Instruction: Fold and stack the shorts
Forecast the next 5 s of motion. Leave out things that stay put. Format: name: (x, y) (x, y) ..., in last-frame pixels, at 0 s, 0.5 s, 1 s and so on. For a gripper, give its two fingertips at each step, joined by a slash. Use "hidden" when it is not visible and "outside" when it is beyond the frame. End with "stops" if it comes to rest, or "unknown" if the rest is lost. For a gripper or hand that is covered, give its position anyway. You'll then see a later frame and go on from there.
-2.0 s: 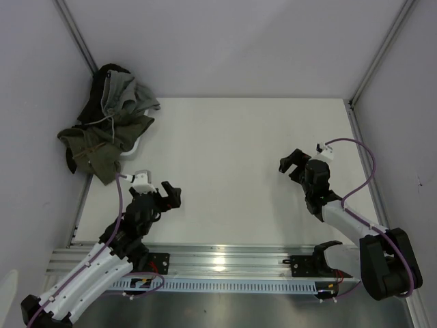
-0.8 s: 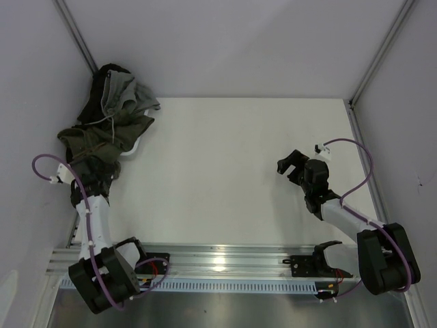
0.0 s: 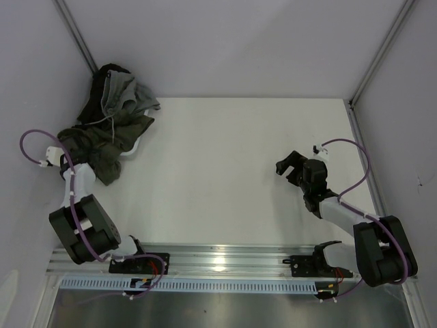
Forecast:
olive green shorts: (104, 144) (104, 144) (100, 115) (88, 71) (167, 130) (224, 106) (208, 164) (204, 169) (204, 169) (204, 169) (216, 171)
grey shorts: (129, 96) (129, 96) (130, 96) (134, 104) hidden (135, 108) stops
robot's left gripper: (93, 172)/(96, 156) (92, 156)/(92, 156) (75, 76)/(75, 76) (35, 9)/(35, 9) (156, 39)/(156, 39) (204, 84)/(204, 84) (163, 173)/(176, 159) (139, 186)/(154, 169) (138, 201)/(154, 185) (139, 204)/(154, 187) (149, 202)/(165, 188)
robot's right gripper: (278, 163)/(295, 172) (279, 163)/(296, 172) (279, 163)/(295, 172) (276, 164)/(293, 172) (279, 159)/(296, 167) (284, 160)/(301, 167) (269, 165)/(284, 170) (248, 158)/(261, 160) (243, 152)/(254, 158) (246, 154)/(246, 154) (279, 166)/(279, 166)

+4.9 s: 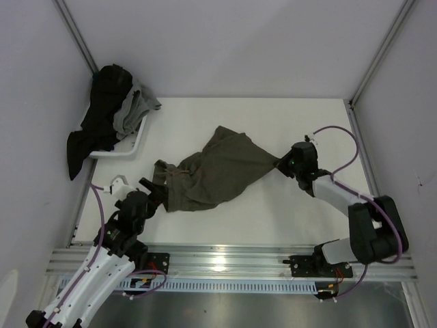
olive green shorts: (214, 171) (227, 175) (233, 177) (232, 178) (235, 175) (239, 174) (239, 175) (239, 176) (239, 177) (237, 175) (235, 175)
robot's left gripper: (146, 202)/(162, 187) (168, 205)/(183, 196) (183, 209)/(197, 204) (192, 214)/(204, 213) (208, 209)/(208, 209) (192, 189)/(192, 189) (188, 191)/(197, 184) (196, 203)/(208, 199) (199, 202)/(205, 201) (204, 199)/(204, 199) (200, 198)/(200, 198)
robot's right gripper: (275, 163)/(275, 163) (296, 172)/(296, 172) (296, 166)/(296, 166) (295, 166)/(295, 166) (304, 167)/(304, 167) (305, 157)/(305, 157) (304, 159)/(304, 159) (302, 160)/(302, 160) (299, 159)/(299, 159) (293, 149)/(300, 154) (292, 157)/(301, 163)

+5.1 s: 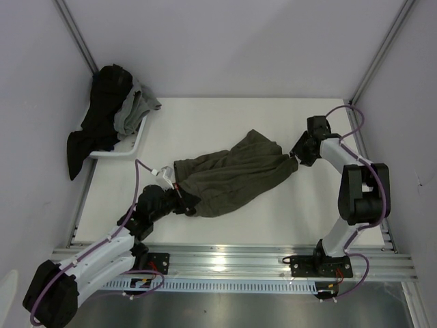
olive green shorts: (234, 176) (234, 176) (234, 176) (233, 176) (232, 175) (232, 168) (222, 166) (209, 165) (215, 163) (221, 161) (202, 178)
robot's left gripper: (200, 199)/(200, 199) (199, 200)/(199, 200) (199, 200)/(199, 200) (196, 198)/(196, 198) (194, 198)/(194, 198) (189, 193)/(189, 193) (172, 156)/(172, 156) (148, 147)/(148, 147) (176, 145)/(176, 145) (173, 139)/(173, 139) (136, 159)/(136, 159)
robot's right gripper: (292, 157)/(301, 162) (295, 157)/(304, 163) (290, 154)/(298, 158) (287, 158)/(294, 161) (287, 165)/(292, 168) (291, 158)/(291, 158) (304, 137)/(304, 137) (315, 117)/(315, 117) (312, 119)/(312, 119) (313, 123)/(313, 123) (329, 143)/(329, 143)

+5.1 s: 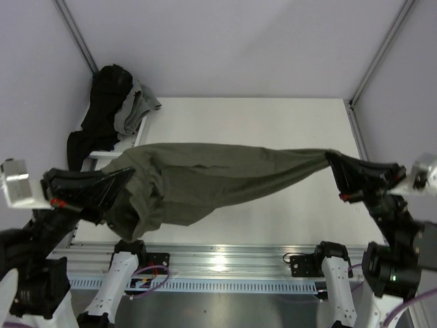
olive green shorts: (200, 180) (204, 202) (205, 99) (206, 145) (202, 153) (209, 152) (217, 184) (223, 213) (228, 190) (227, 165) (227, 162)
robot's left gripper: (133, 162)/(133, 162) (144, 119)/(144, 119) (134, 100)/(134, 100) (137, 111)/(137, 111) (132, 111)/(132, 111) (152, 103)/(152, 103) (118, 196)/(118, 196) (170, 147)/(170, 147) (189, 152)/(189, 152) (193, 118)/(193, 118) (187, 114)/(196, 104)
robot's right gripper: (331, 148)/(331, 148) (340, 118)/(340, 118) (335, 103)/(335, 103) (327, 114)/(327, 114) (328, 115)/(328, 115) (319, 112)/(319, 112) (360, 212)/(360, 212) (320, 153)/(320, 153) (291, 157)/(291, 157) (291, 118)/(291, 118) (284, 108)/(291, 117)

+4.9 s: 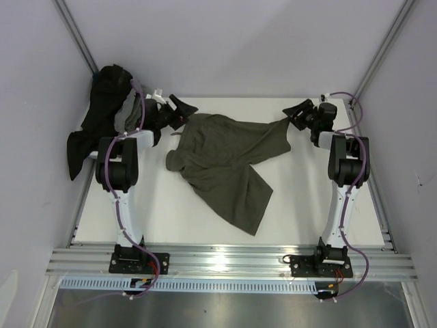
olive green shorts: (227, 162) (227, 162) (227, 162) (227, 162) (227, 162) (227, 162) (234, 163) (237, 163) (242, 161) (245, 159) (246, 157)
robot's left gripper: (189, 119)/(197, 109) (179, 110)/(192, 100) (164, 163)/(181, 153) (156, 182)/(173, 171) (154, 181)/(171, 169) (152, 180)/(168, 167) (163, 166)/(178, 157) (176, 170)/(183, 166) (183, 167)/(183, 167) (179, 173)/(179, 173) (180, 178)/(180, 178)
robot's right gripper: (284, 111)/(289, 117) (289, 108)/(298, 117) (271, 162)/(280, 168) (266, 194)/(273, 198) (263, 190)/(269, 193) (269, 191)/(269, 191) (277, 189)/(277, 189) (280, 186)/(280, 186) (288, 176)/(288, 176) (299, 158)/(299, 158) (302, 153)/(302, 153)

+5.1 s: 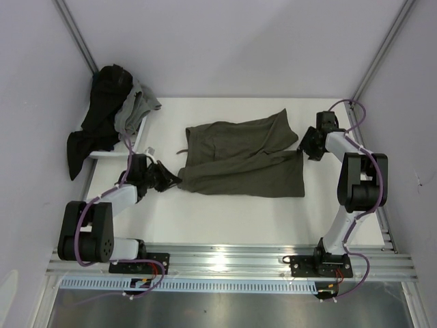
robot's left gripper: (180, 181)/(181, 181) (173, 187)/(184, 178) (174, 194)/(185, 186) (175, 199)/(187, 189) (177, 199)/(189, 189) (184, 190)/(195, 181) (187, 186)/(188, 185) (181, 190)/(198, 180) (184, 202)/(202, 200) (185, 191)/(203, 192) (194, 192)/(209, 196)
robot's right gripper: (299, 153)/(309, 158) (300, 171)/(313, 179) (294, 185)/(305, 198) (294, 194)/(300, 203) (298, 192)/(299, 193) (302, 193)/(302, 193) (310, 186)/(310, 186) (314, 189)/(314, 189) (315, 177)/(315, 177) (319, 175)/(319, 175) (318, 173)/(318, 173)

